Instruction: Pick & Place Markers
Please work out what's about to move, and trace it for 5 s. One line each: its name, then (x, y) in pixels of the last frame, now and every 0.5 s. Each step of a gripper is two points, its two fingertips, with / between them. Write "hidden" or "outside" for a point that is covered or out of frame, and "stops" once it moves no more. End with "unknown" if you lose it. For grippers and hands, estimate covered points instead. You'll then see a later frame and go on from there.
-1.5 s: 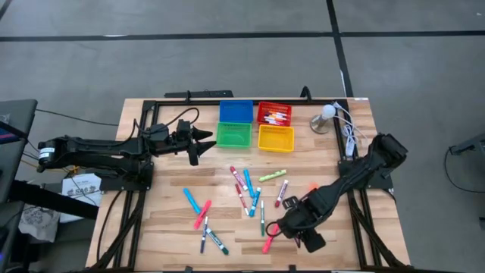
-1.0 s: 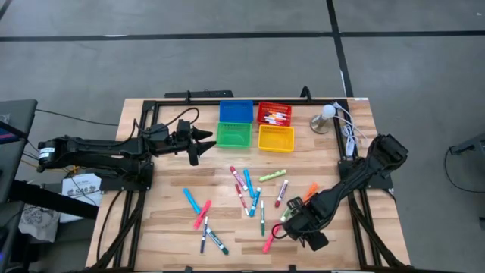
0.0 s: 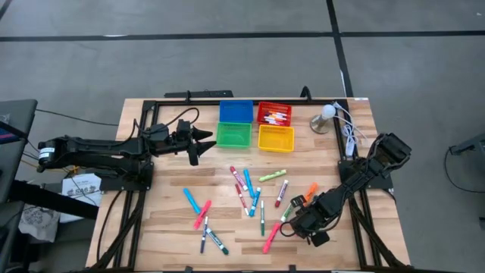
white marker with light pink cap: hidden hidden (302, 233) (302, 243) (294, 231) (282, 205) (275, 162) (276, 120) (275, 118) stops
robot's right gripper: (302, 225)/(300, 221) (303, 225)/(303, 225) (304, 234)/(304, 233) (305, 245)/(305, 245) (303, 246)/(302, 245) (290, 224)/(290, 223) (269, 169)/(269, 169) (275, 114)/(275, 113) (276, 109)/(277, 108) (276, 116)/(276, 115) (275, 118)/(275, 115)

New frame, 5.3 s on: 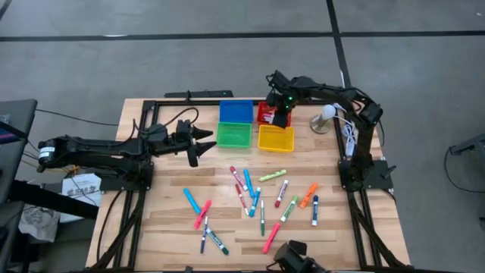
robot's left gripper: (215, 133)/(217, 143) (216, 139)/(217, 149) (216, 143)/(217, 153) (216, 143)/(217, 153) (216, 143)/(217, 153) (216, 145)/(216, 155) (216, 161)/(213, 172) (215, 168)/(211, 179) (214, 175)/(208, 186) stops
robot's right gripper: (276, 118)/(277, 115) (271, 118)/(272, 114) (278, 165)/(278, 161) (289, 198)/(289, 194) (277, 207)/(278, 203) (268, 223)/(269, 219) (265, 224)/(267, 217) (263, 216)/(269, 209) (261, 215)/(267, 209) (261, 224)/(267, 218) (261, 220)/(267, 215)

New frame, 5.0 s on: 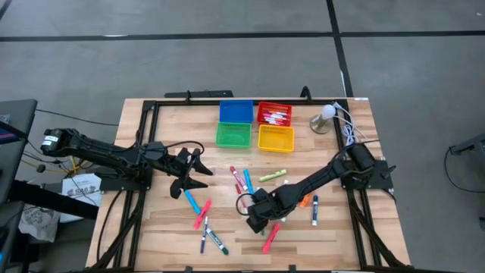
thin green marker: (262, 218) hidden hidden (261, 213) (264, 207) (268, 199) (280, 183) (275, 147) (275, 125) (271, 127) (274, 132)
thin red marker: (242, 199) (242, 199) (238, 200) (234, 201) (230, 202) (225, 204) stops
pink highlighter: (271, 238) (271, 238) (275, 241) (281, 245) (286, 247) (289, 249) (284, 247) stops
robot's right gripper: (261, 220)/(267, 215) (263, 217)/(267, 214) (265, 216)/(265, 215) (260, 212)/(260, 212) (268, 210)/(269, 209) (272, 201)/(272, 200) (278, 180)/(278, 179) (275, 138)/(275, 137) (273, 121)/(274, 120) (269, 130)/(269, 129) (272, 134)/(273, 133)

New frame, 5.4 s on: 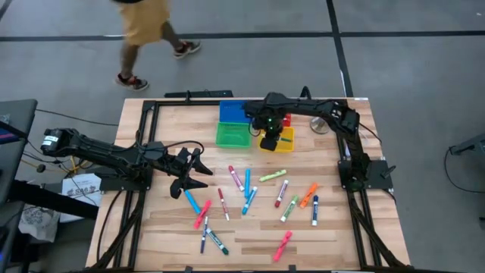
robot's left gripper: (214, 175)/(208, 186) (214, 175)/(208, 186) (214, 175)/(208, 186) (214, 175)/(208, 186) (213, 174)/(208, 186) (211, 177)/(204, 188) (208, 186)/(199, 197) (224, 196)/(218, 207) (226, 219)/(225, 227) (230, 215)/(233, 221) (231, 203)/(238, 204)
robot's right gripper: (276, 139)/(276, 138) (276, 140)/(276, 139) (274, 140)/(275, 138) (273, 139)/(274, 136) (272, 155)/(272, 151) (280, 186)/(280, 181) (296, 175)/(295, 170) (308, 171)/(307, 166) (327, 155)/(326, 151) (329, 151)/(327, 147) (315, 162)/(313, 159)

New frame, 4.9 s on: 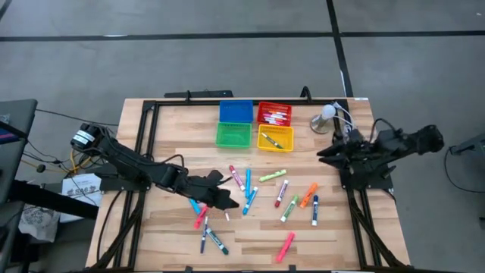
thin red marker: (224, 205) (224, 205) (224, 205) (224, 205) (224, 205) (224, 205) (224, 205) (224, 204) (225, 203) (226, 201) (226, 195)
robot's left gripper: (232, 204)/(238, 206) (232, 199)/(241, 198) (231, 200)/(240, 198) (222, 201)/(232, 198) (220, 200)/(230, 197) (221, 206)/(231, 203) (221, 205)/(231, 202) (221, 205)/(231, 203) (222, 200)/(228, 199) (221, 199)/(223, 199) (223, 191)/(225, 191)

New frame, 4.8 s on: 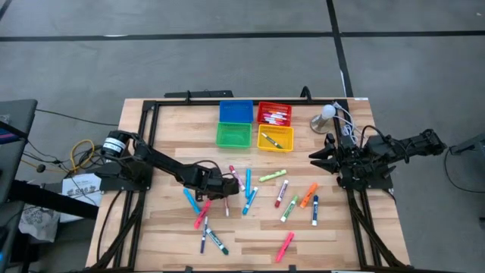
thin red marker: (226, 199) (226, 187) (237, 175) (244, 168) (247, 166) (247, 166) (247, 166) (247, 166) (247, 166) (254, 158) (266, 145)
robot's left gripper: (223, 196)/(225, 195) (225, 183)/(227, 182) (238, 171)/(239, 171) (246, 161)/(247, 160) (247, 161)/(248, 161) (247, 162)/(248, 162) (247, 162)/(248, 162) (247, 161)/(248, 161) (247, 162)/(249, 162) (243, 166)/(247, 168) (239, 165)/(243, 167)
robot's right gripper: (310, 162)/(309, 158) (310, 162)/(309, 158) (310, 161)/(309, 157) (302, 165)/(300, 162) (280, 173)/(277, 168) (256, 174)/(255, 169) (243, 179)/(242, 174) (241, 175)/(241, 173) (241, 174)/(241, 173) (244, 172)/(244, 172) (265, 152)/(265, 152)

